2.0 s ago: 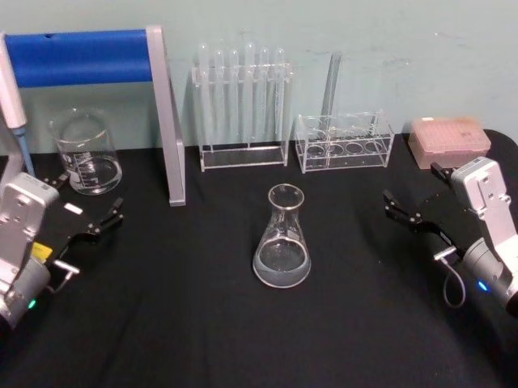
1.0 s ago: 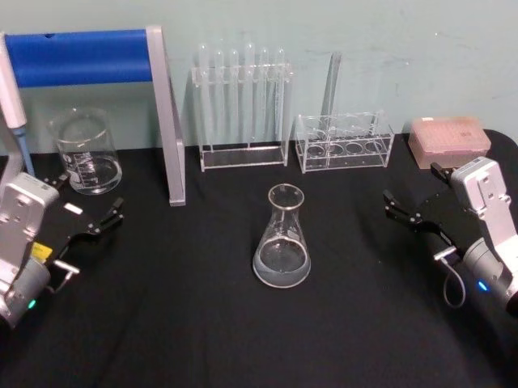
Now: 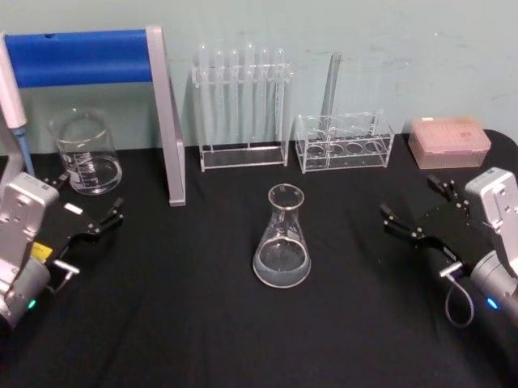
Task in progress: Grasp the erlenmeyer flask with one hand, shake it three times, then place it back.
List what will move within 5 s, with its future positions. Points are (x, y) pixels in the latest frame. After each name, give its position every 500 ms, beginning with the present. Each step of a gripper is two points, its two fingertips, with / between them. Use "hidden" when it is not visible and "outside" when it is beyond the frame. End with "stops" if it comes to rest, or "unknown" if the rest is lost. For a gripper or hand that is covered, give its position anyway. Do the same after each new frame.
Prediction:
glass erlenmeyer flask: (282, 241) (282, 241) (282, 241) (282, 241) (282, 241) (282, 241) (282, 241) (282, 241) (283, 240) (281, 233) (277, 222)
robot's right gripper: (386, 208)/(430, 180) (352, 230)/(394, 198) (316, 240)/(355, 208) (293, 237)/(331, 205) (275, 232)/(313, 201) (268, 218)/(307, 189) (262, 215)/(301, 187) (260, 216)/(300, 187) (264, 212)/(295, 189) (271, 207)/(289, 194) (265, 193)/(284, 180)

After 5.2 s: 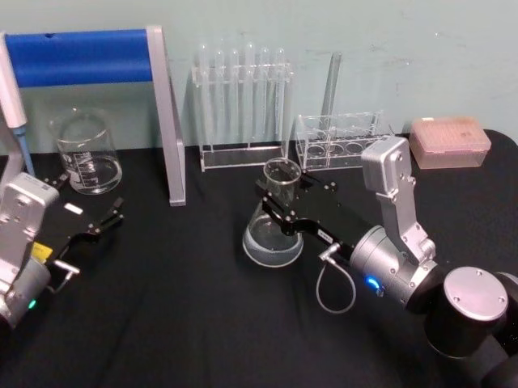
glass erlenmeyer flask: (275, 217) (277, 213) (277, 211) (276, 211) (259, 217) (222, 235) (216, 236) (261, 206) (313, 182) (318, 183) (271, 205)
robot's right gripper: (262, 183)/(281, 170) (264, 178)/(283, 165) (265, 177)/(284, 164) (264, 177)/(284, 164) (252, 180)/(271, 167) (202, 202)/(221, 185) (186, 211)/(205, 193) (245, 169)/(265, 155) (311, 144)/(332, 134) (319, 143)/(340, 133) (257, 168)/(277, 155)

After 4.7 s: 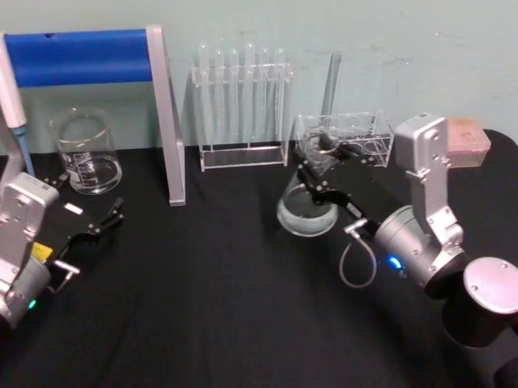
glass erlenmeyer flask: (310, 187) (244, 217) (233, 223) (251, 211) (292, 187) (301, 184) (296, 189) (244, 218) (223, 232) (251, 215) (300, 185)
robot's right gripper: (301, 151)/(322, 140) (229, 183)/(248, 168) (195, 204)/(214, 186) (234, 175)/(254, 161) (303, 142)/(325, 132) (331, 134)/(353, 125) (287, 152)/(308, 141) (222, 185)/(242, 170) (198, 204)/(217, 186) (227, 183)/(246, 168) (291, 150)/(312, 139)

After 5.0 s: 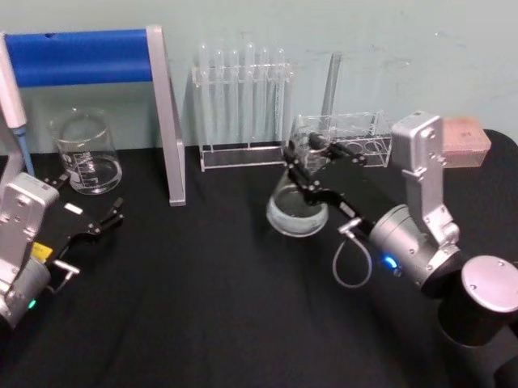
glass erlenmeyer flask: (300, 185) (331, 175) (311, 183) (280, 200) (268, 208) (267, 212) (267, 221) (266, 233) (265, 241) (265, 247) (265, 249)
robot's right gripper: (291, 150)/(312, 139) (323, 139)/(345, 129) (308, 145)/(329, 134) (266, 167)/(286, 154) (253, 173)/(273, 159) (253, 175)/(273, 161) (253, 187)/(272, 173) (251, 200)/(270, 186) (251, 209)/(270, 196) (250, 214)/(269, 201) (250, 217)/(269, 203)

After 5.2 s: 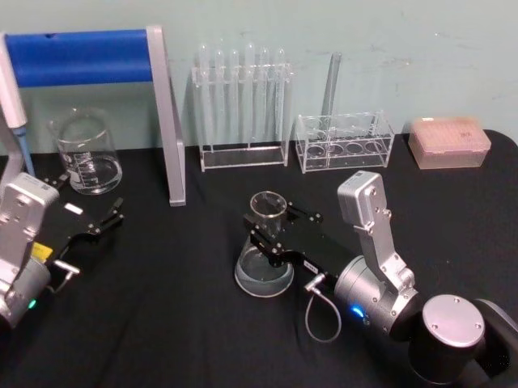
robot's right gripper: (250, 217)/(269, 203) (243, 222)/(276, 198) (240, 225)/(280, 196) (241, 229)/(281, 200) (259, 244)/(298, 212) (308, 234)/(349, 207) (347, 193)/(392, 173) (341, 192)/(386, 171) (336, 197)/(381, 173) stops

